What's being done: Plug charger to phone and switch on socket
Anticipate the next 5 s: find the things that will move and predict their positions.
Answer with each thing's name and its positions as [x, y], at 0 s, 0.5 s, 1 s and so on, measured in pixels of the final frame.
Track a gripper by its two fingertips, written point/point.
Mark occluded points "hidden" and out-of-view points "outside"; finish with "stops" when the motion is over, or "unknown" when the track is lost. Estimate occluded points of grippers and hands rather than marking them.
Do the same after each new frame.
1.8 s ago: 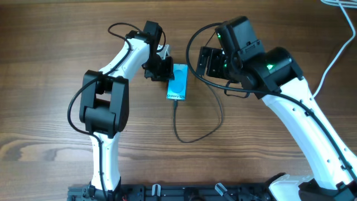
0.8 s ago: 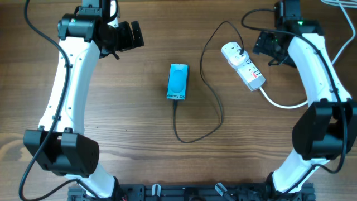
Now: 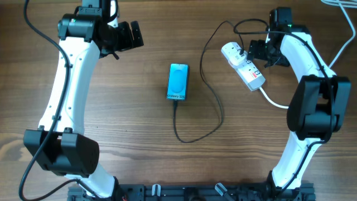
robot's right gripper: [252, 56]/[277, 61] [250, 60]/[275, 65] [249, 62]/[273, 67] [257, 59]/[279, 68] [250, 58]/[272, 67] [250, 57]/[273, 66] [252, 60]/[274, 68] [250, 60]/[272, 68] [250, 60]/[272, 69] [248, 62]/[270, 71] [257, 55]/[279, 65]

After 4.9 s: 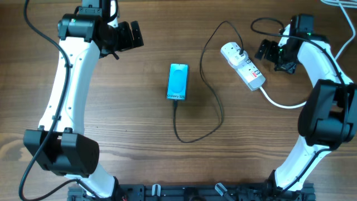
robot's right gripper: [257, 55]/[278, 66] [251, 61]/[272, 70] [249, 59]/[270, 69] [249, 60]/[270, 70] [248, 67]/[270, 76] [260, 73]/[291, 78] [267, 108]/[300, 108] [264, 116]/[297, 116] [266, 128]/[293, 134] [274, 130]/[301, 141] [266, 110]/[298, 113]

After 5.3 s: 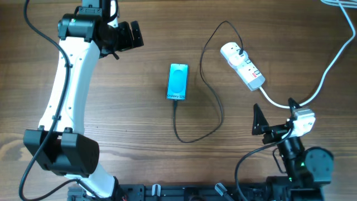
robot's left gripper: [113, 48]/[141, 40] [113, 48]/[141, 40] [113, 48]/[141, 40] [113, 48]/[141, 40] [113, 48]/[141, 40] [113, 48]/[141, 40] [113, 54]/[140, 46] [103, 91]/[130, 83] [90, 114]/[120, 107] [89, 114]/[121, 113] [90, 104]/[122, 105]

